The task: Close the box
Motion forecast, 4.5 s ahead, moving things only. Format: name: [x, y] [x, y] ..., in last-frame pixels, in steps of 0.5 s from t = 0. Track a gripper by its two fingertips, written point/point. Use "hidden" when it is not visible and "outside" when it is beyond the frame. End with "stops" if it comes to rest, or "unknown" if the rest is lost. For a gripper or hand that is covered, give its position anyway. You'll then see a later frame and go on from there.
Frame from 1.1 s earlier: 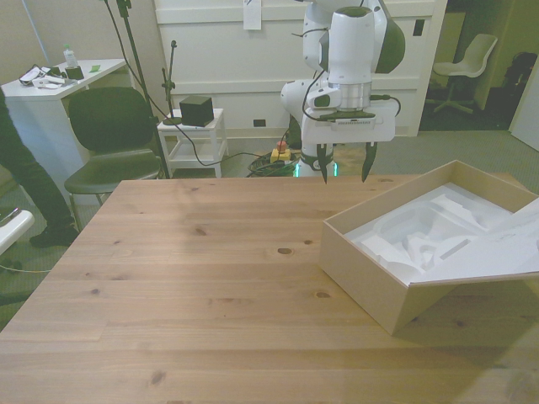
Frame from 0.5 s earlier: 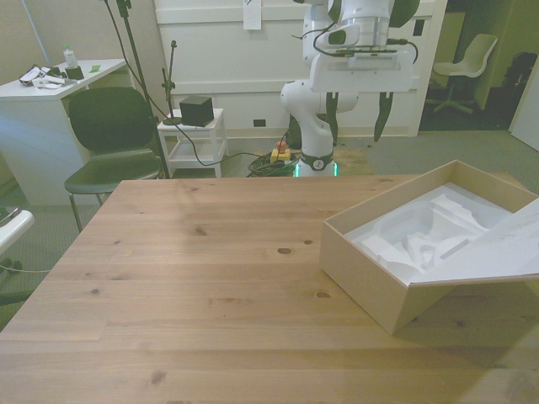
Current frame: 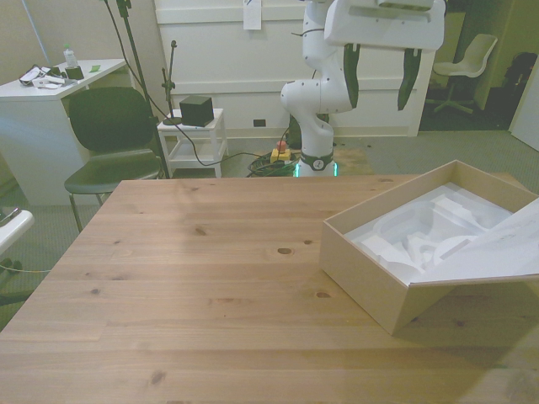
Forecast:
robot gripper: [355, 108]/[399, 110] [407, 101]/[452, 107] [461, 108]/[502, 114] [487, 117]/[524, 122] outside outside outside outside outside [529, 149]/[537, 157]

